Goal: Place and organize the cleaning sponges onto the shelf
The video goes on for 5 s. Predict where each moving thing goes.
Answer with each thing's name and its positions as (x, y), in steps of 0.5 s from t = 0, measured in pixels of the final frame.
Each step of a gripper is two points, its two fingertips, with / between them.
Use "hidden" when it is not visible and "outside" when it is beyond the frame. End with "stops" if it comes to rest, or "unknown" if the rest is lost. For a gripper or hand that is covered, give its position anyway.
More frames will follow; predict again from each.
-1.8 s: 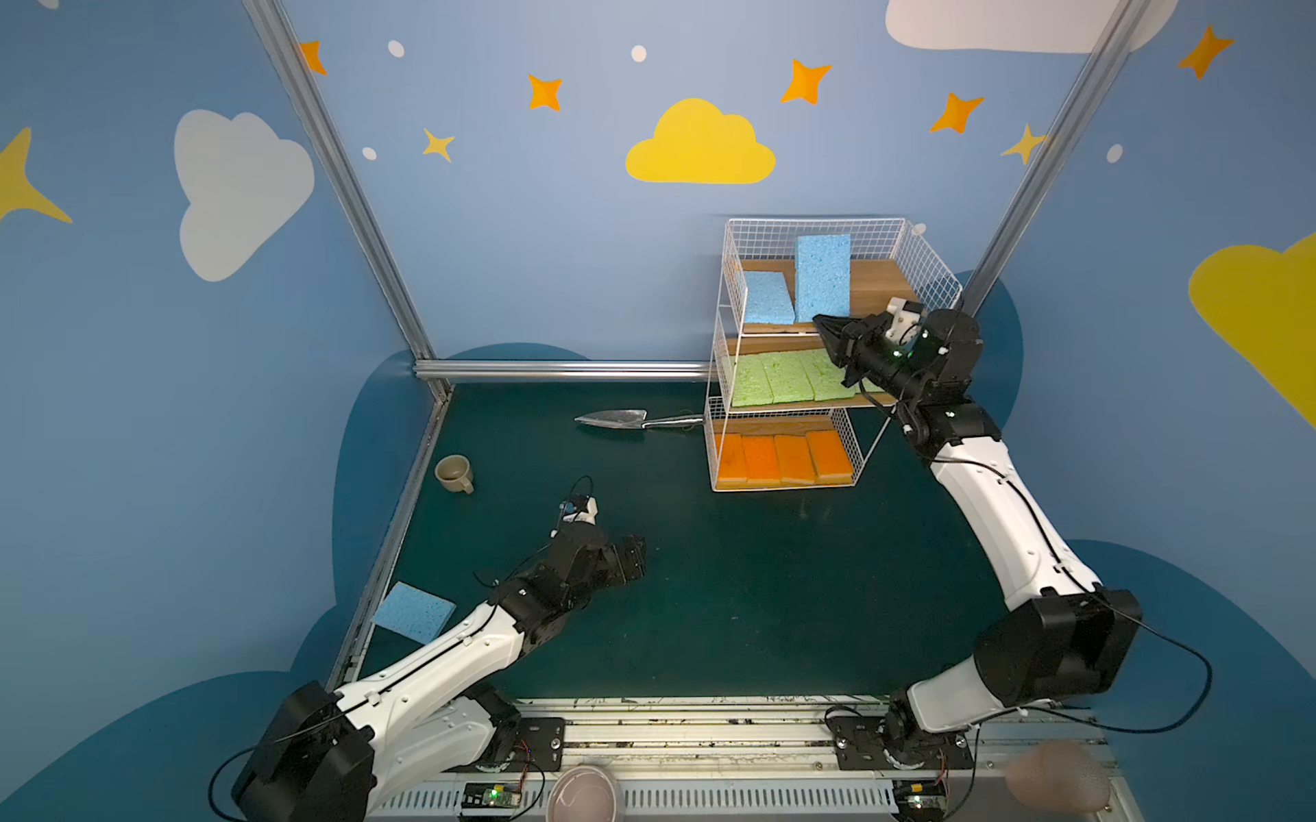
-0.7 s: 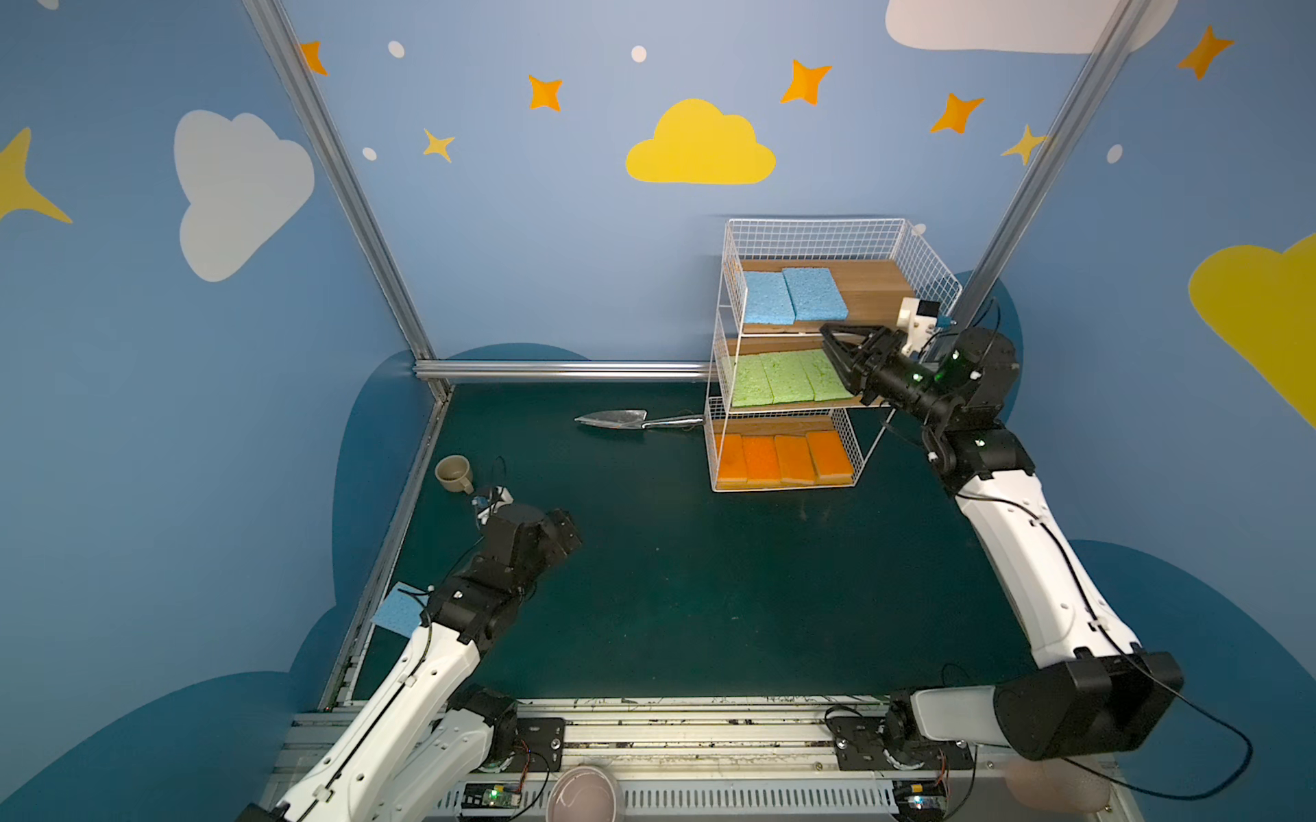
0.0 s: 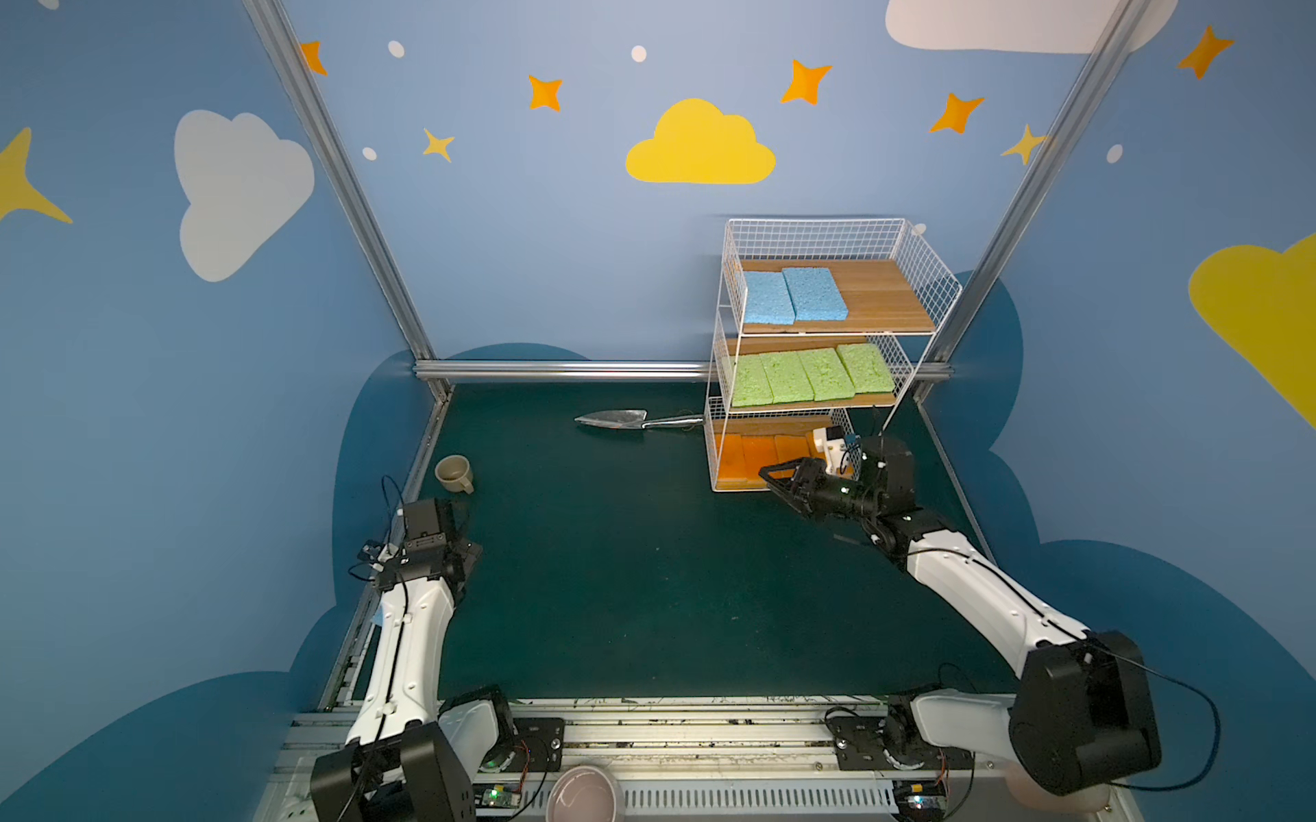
blue sponge: (413, 612) hidden hidden hidden hidden hidden (709, 528) stops
left gripper: (481, 555)/(467, 540) (463, 569)/(452, 553) (477, 565)/(465, 549) (498, 560)/(479, 537) (623, 521)/(607, 494) (748, 529)/(737, 498) (744, 522)/(742, 491) (683, 577)/(681, 549) (711, 561)/(709, 532) (700, 582)/(699, 551) (686, 599)/(685, 565)
right gripper: (759, 471)/(779, 493) (744, 483)/(761, 506) (742, 485)/(759, 506) (747, 490)/(764, 512) (760, 503)/(781, 523) (804, 520)/(822, 543) (796, 543)/(810, 565) (769, 545)/(777, 569) (771, 549)/(779, 573) (754, 543)/(762, 565) (738, 537)/(746, 557)

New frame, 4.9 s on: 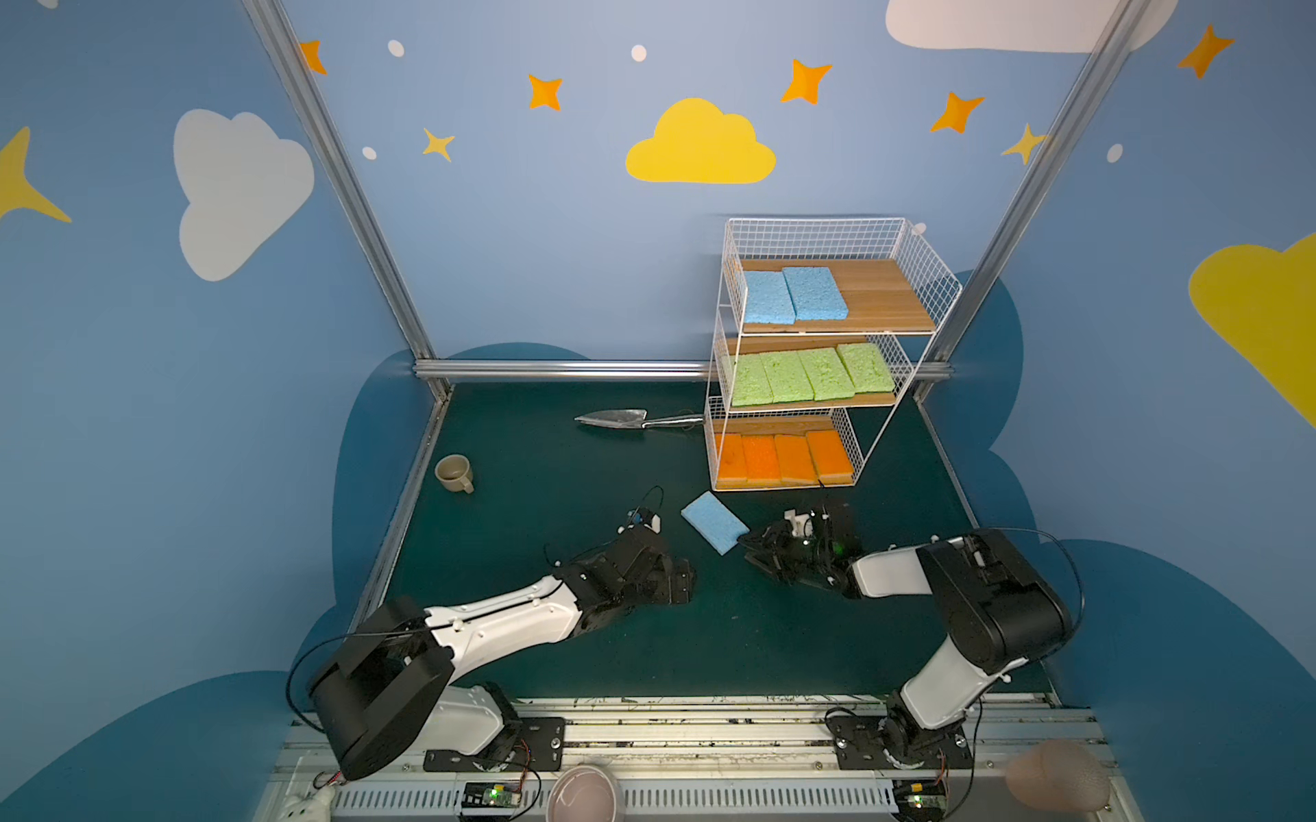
blue sponge: (716, 522) (709, 517) (705, 518) (791, 440) (877, 363) (904, 314) (906, 282) (879, 283) (872, 282) stops
left gripper: (691, 598)/(691, 565) (665, 601)/(663, 565) (656, 600)/(654, 563) (655, 597)/(654, 560) (654, 594)/(654, 557) (660, 589)/(660, 552) stops
right gripper: (740, 538)/(748, 559) (730, 533)/(738, 547) (726, 534)/(732, 543) (810, 468)/(811, 477) (894, 402)/(889, 412) (917, 346)/(912, 357) (918, 303)/(914, 313) (892, 298)/(890, 308) (882, 296)/(880, 306) (877, 297)/(876, 310) (859, 305)/(858, 327)

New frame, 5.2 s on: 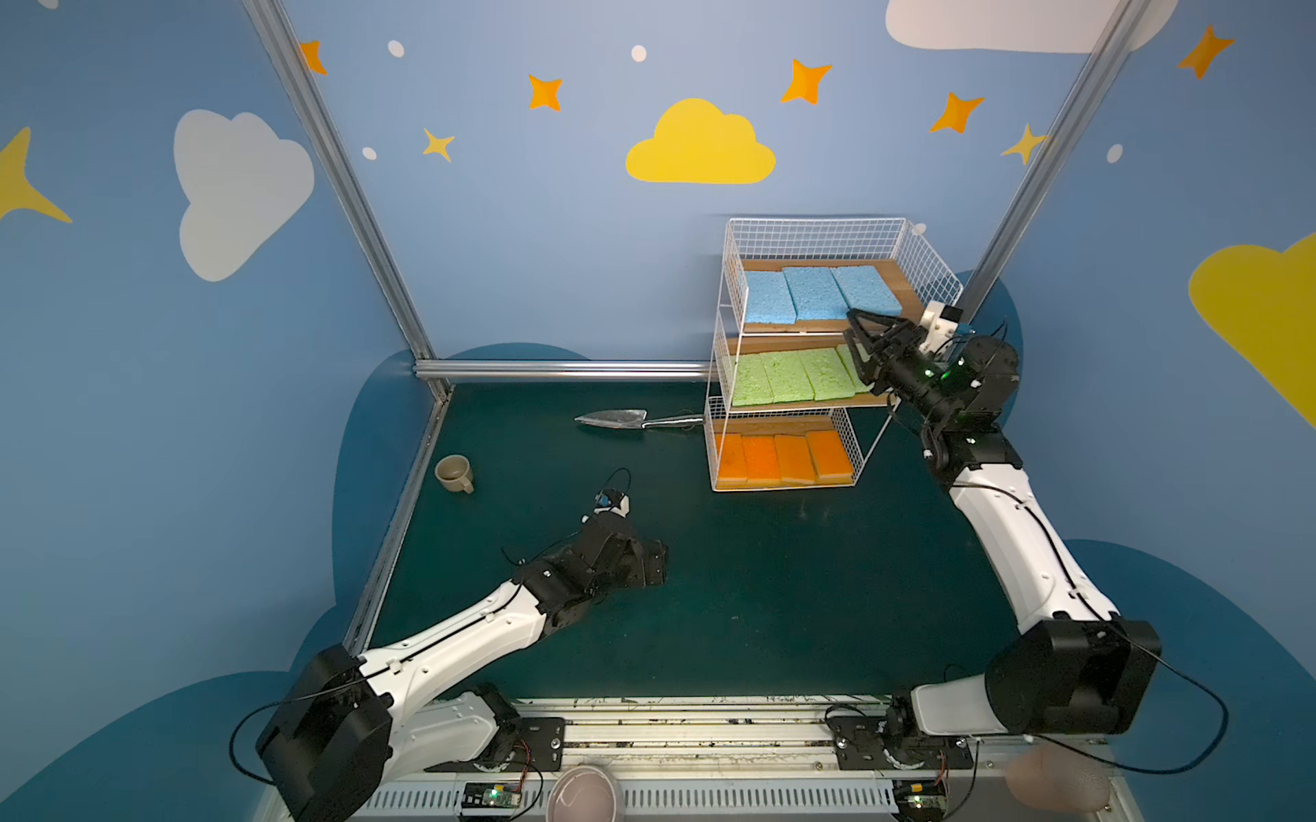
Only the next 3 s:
left gripper: (662, 584)/(664, 545) (639, 551)/(642, 510) (585, 536)/(581, 496) (546, 534)/(541, 503) (548, 536)/(544, 508) (553, 535)/(550, 508) (558, 534)/(556, 508)
right gripper: (849, 310)/(847, 337) (859, 337)/(874, 380) (849, 472)/(855, 513) (859, 519)/(855, 552) (858, 530)/(853, 560) (849, 516)/(846, 545) (841, 502)/(838, 529)

